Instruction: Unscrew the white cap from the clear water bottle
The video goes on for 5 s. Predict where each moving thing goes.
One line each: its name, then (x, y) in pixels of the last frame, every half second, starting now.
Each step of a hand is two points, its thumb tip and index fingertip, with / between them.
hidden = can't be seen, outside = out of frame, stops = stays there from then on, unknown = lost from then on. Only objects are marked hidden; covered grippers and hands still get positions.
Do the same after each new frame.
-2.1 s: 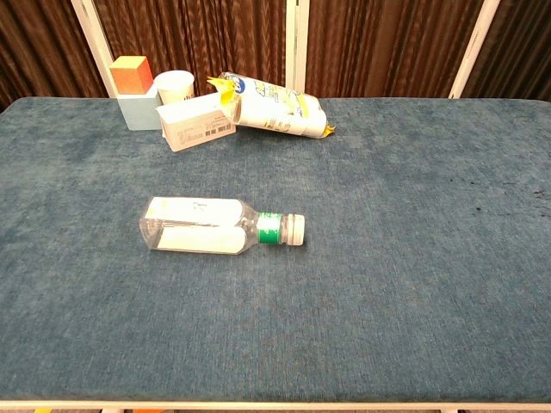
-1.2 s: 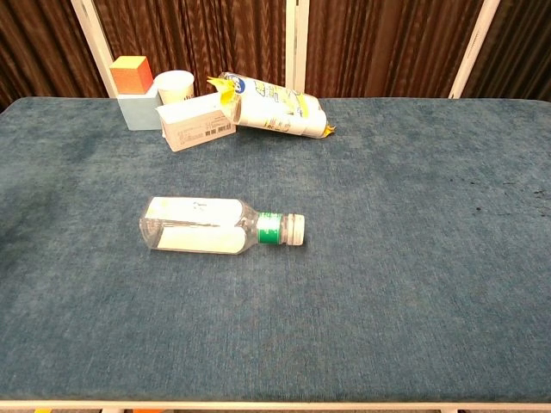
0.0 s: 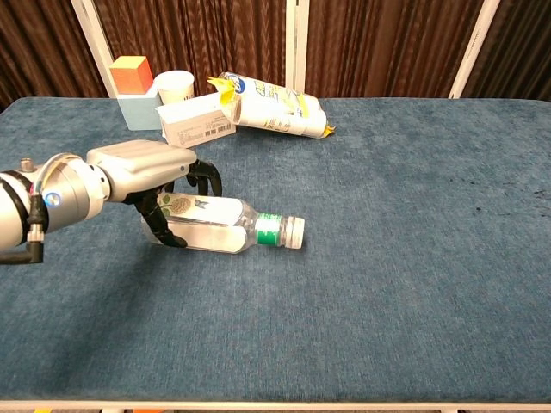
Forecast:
clear water bottle: (214, 225) (223, 214) (255, 153) (277, 132) (278, 130) (277, 131) (277, 131) (277, 129) (275, 132) (275, 135) (277, 127)
white bottle cap: (297, 233) (307, 203) (349, 92) (376, 56) (377, 53) (376, 55) (377, 53) (377, 52) (375, 55) (373, 60) (378, 49)
left robot hand: (185, 244)/(218, 195) (198, 236)/(214, 188) (227, 187)/(238, 127) (251, 175)/(257, 108) (252, 172)/(258, 106) (250, 173)/(257, 107) (251, 173)/(257, 107) (251, 170)/(257, 105) (249, 173)/(256, 108) (249, 175)/(256, 111) (249, 169)/(257, 104)
right robot hand: outside outside outside (419, 40)/(368, 28) (413, 62)/(361, 37) (413, 63)/(358, 39) (412, 55)/(356, 37) (420, 62)/(365, 36) (416, 59)/(357, 38) (417, 60)/(354, 33) (421, 54)/(368, 28)

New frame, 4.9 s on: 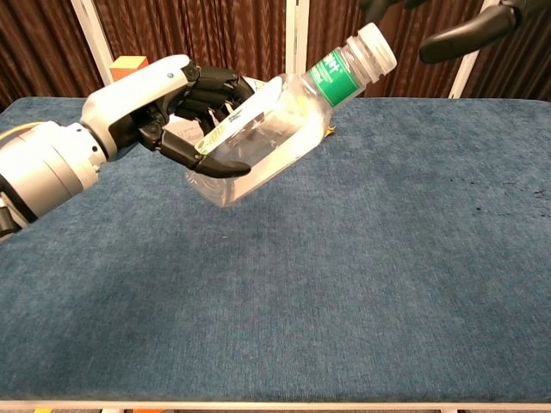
clear water bottle: (276, 127) (277, 129) (278, 126) (280, 110) (278, 113) (273, 119) (260, 140) (205, 191) (183, 198) (178, 207) (178, 207)
white bottle cap: (378, 48) (381, 51) (381, 45) (381, 20) (379, 22) (384, 22) (415, 13) (454, 78) (412, 169) (363, 234) (335, 277)
left robot hand: (249, 169)/(257, 103) (250, 171)/(257, 106) (249, 168)/(257, 103) (252, 159)/(258, 91) (251, 162)/(257, 94) (245, 165)/(253, 99) (229, 179)/(240, 116) (179, 216)/(199, 164) (155, 208)/(186, 152) (97, 161)/(125, 92) (34, 145)/(53, 71)
right robot hand: (422, 52)/(368, 26) (418, 66)/(362, 38) (417, 60)/(357, 31) (407, 42)/(357, 4) (398, 42)/(353, 7) (400, 40)/(360, 9) (429, 27)/(394, 2) (471, 93)/(437, 62) (427, 178)/(397, 157) (388, 213)/(358, 188) (410, 197)/(375, 152)

